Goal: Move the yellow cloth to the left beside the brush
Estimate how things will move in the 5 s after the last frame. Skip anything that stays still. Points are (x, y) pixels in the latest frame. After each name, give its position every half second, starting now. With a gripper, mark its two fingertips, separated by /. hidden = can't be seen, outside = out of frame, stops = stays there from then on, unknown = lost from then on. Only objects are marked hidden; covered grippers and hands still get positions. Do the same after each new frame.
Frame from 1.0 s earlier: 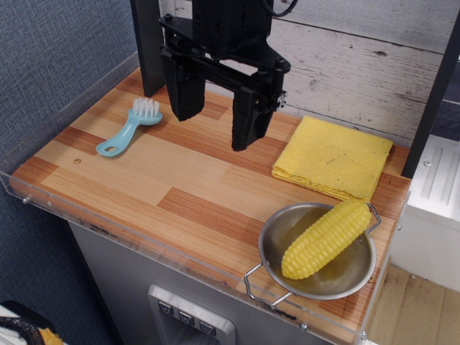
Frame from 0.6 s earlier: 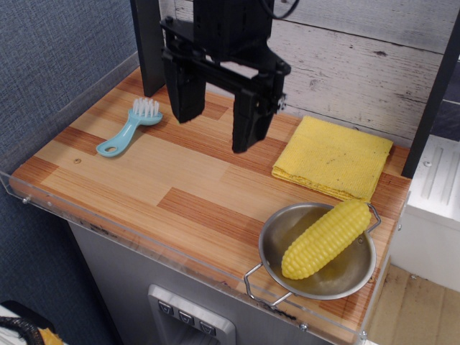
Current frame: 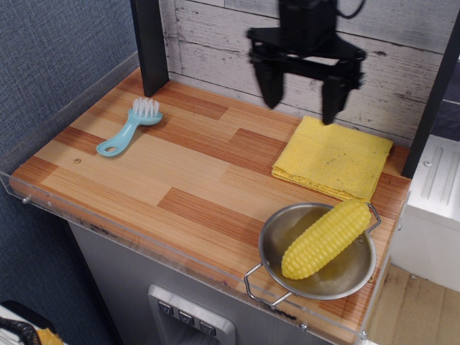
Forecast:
yellow folded cloth: (333, 159) (333, 159) (333, 159) (334, 159) (334, 159) (334, 159) (334, 159) (319, 156) (287, 147) (233, 133) (199, 127)
black robot gripper: (272, 107)/(328, 124) (301, 118)/(352, 134) (308, 134)/(357, 151) (307, 146)/(356, 164) (310, 155)/(356, 172) (310, 155)/(356, 172) (310, 156)/(355, 172) (294, 152)/(337, 170) (264, 139)/(303, 159) (212, 129)/(249, 144) (178, 124)/(214, 135)

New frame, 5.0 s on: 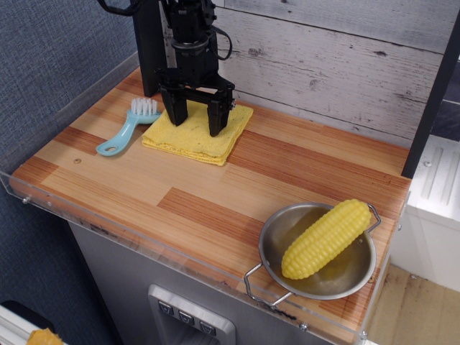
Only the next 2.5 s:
black robot gripper: (178, 124)/(214, 135) (182, 115)/(217, 126) (188, 77)/(226, 87) (183, 58)/(225, 70) (195, 60)/(238, 75) (195, 60)/(237, 76)

